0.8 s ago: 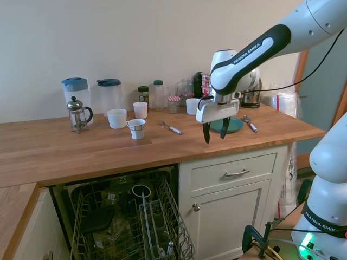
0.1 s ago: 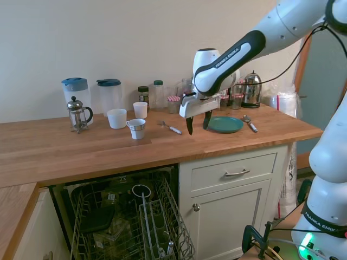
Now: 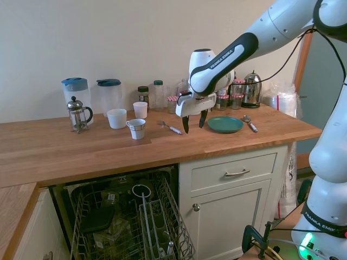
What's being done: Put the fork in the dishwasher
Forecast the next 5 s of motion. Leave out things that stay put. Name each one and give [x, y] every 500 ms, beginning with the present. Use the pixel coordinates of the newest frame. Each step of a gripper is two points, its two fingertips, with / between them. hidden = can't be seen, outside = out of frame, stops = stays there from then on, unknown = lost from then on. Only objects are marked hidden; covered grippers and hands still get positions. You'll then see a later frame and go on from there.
fork with white handle: [170, 128] [170, 128] [170, 128] [171, 128] [173, 128] [177, 126] [184, 127] [193, 139] [194, 166] [183, 192] [176, 201]
robot gripper: [187, 133]/[201, 128] [176, 133]/[189, 128] [170, 135]/[184, 131] [173, 135]/[182, 132] [177, 134]/[182, 132] [182, 132]/[185, 130] [192, 131]/[194, 130] [209, 141]/[211, 138] [213, 163]/[216, 160] [196, 187]/[199, 183] [185, 195]/[188, 192]

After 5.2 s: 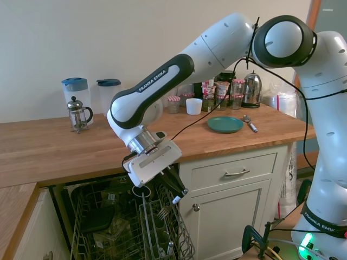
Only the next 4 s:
fork with white handle: [173, 203] [171, 201] [168, 209] [168, 207] [167, 210] [164, 213] [163, 212] stops
robot gripper: [182, 197]/[184, 194] [178, 196]/[180, 192] [175, 203]/[177, 200] [173, 201]/[175, 198] [171, 204]/[173, 200] [169, 208]/[170, 204] [167, 207]/[169, 203] [165, 207]/[166, 203] [163, 207]/[164, 204]

